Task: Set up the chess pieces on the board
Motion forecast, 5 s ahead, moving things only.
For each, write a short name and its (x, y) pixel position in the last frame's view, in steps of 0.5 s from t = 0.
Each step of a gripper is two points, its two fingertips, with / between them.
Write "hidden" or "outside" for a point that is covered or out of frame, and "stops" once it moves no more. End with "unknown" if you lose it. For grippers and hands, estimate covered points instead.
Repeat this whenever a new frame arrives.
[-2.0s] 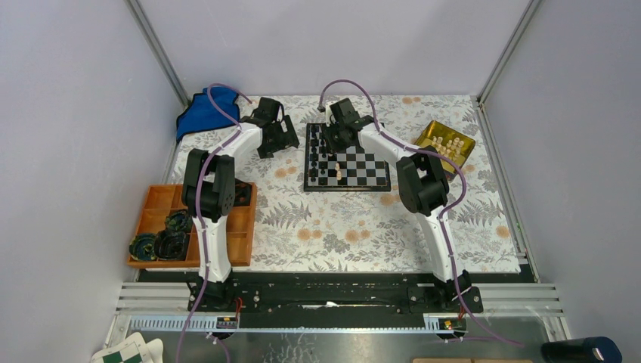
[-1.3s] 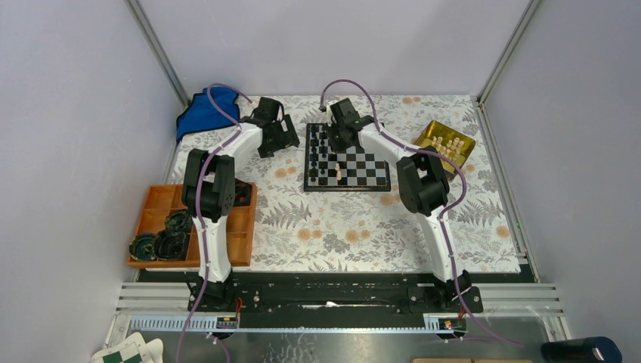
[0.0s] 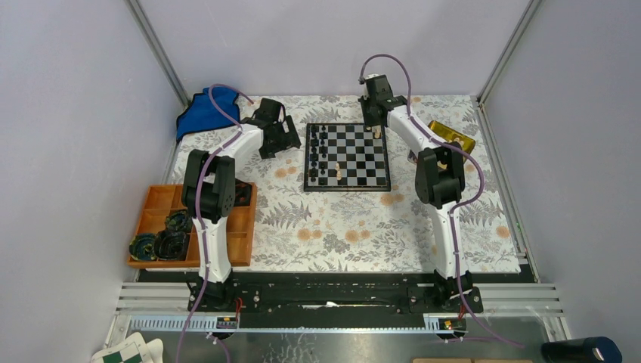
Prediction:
right gripper: (367, 128)/(373, 127) (367, 131)/(373, 130) (366, 133)/(373, 132) (365, 135)/(373, 133) (365, 136)/(374, 134) (365, 133)/(375, 131) (357, 138)/(367, 135) (334, 156)/(344, 152) (332, 163)/(342, 159) (333, 167)/(341, 164) (335, 167)/(340, 165)

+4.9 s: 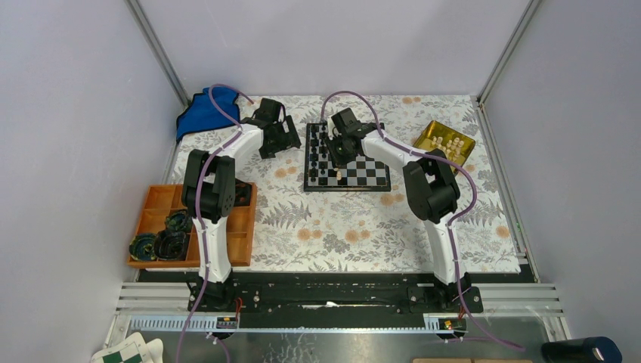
cream chess pawn: (338, 166) (338, 166) (358, 157) (366, 144) (368, 143) (369, 142) (369, 142) (369, 142) hidden hidden hidden
right gripper: (335, 167)/(340, 165) (335, 166)/(340, 164) (355, 157)/(361, 155) (363, 144)/(369, 142) (365, 142)/(371, 141) (366, 141)/(372, 140) (365, 142)/(373, 140) (365, 142)/(374, 140) (360, 156)/(370, 153) (340, 178)/(350, 175) (338, 178)/(346, 175)

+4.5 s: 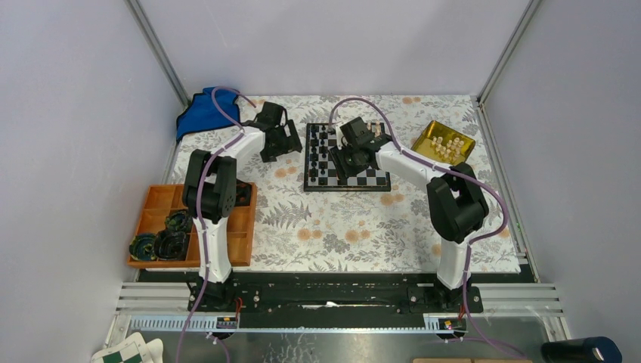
cream chess piece: hidden hidden (339, 175) (344, 170) (358, 157) (372, 144) (378, 140) stops
right gripper: (339, 180)/(349, 176) (338, 178)/(346, 175) (337, 176)/(344, 174) (342, 170)/(348, 168) (356, 157)/(362, 155) (369, 143)/(375, 142) (375, 139)/(381, 138) stops

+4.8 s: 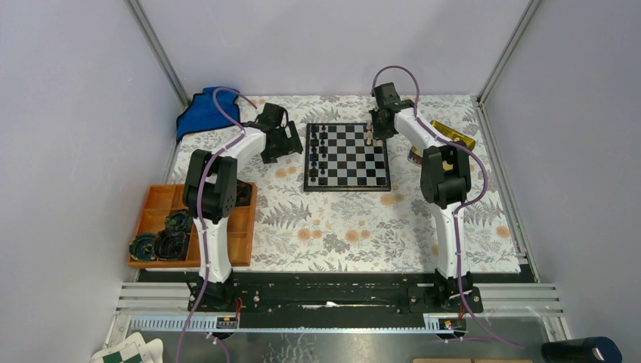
right gripper: (377, 140)/(383, 139) (376, 139)/(383, 138) (375, 138)/(384, 137) (383, 134)/(393, 133) (423, 121)/(433, 125) (429, 135)/(438, 140) (433, 134)/(441, 139) stops

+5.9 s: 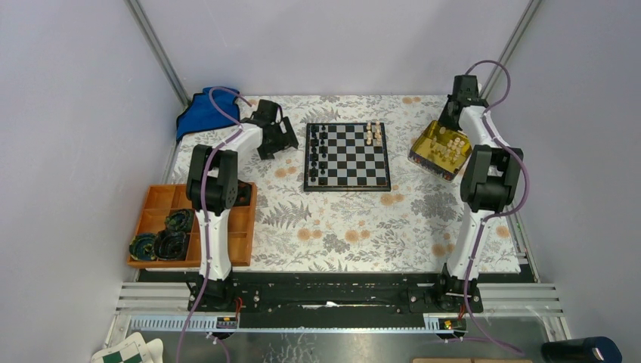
cream chess piece: (442, 129) (411, 136) (398, 149) (385, 162) (380, 167) stops
right gripper: (440, 126)/(445, 129) (408, 133)/(414, 135) (395, 146)/(401, 147) (383, 159)/(389, 159) (378, 164)/(384, 164) stops

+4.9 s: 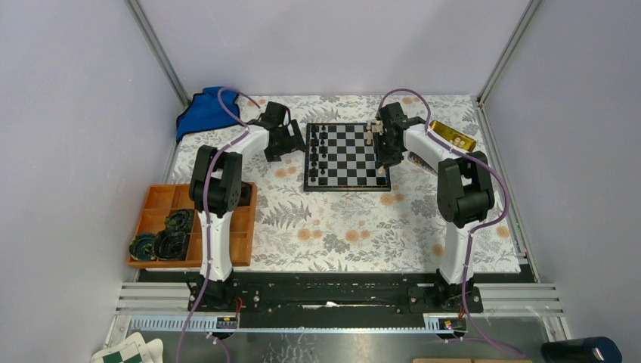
right gripper: (377, 166)/(387, 166) (377, 161)/(387, 161) (418, 134)/(428, 138) (429, 133)/(438, 137) (434, 135)/(443, 139) (434, 134)/(442, 138) (433, 135)/(440, 139) (433, 136)/(439, 140) (434, 137)/(439, 140) (429, 133)/(434, 135) (415, 124)/(421, 126)

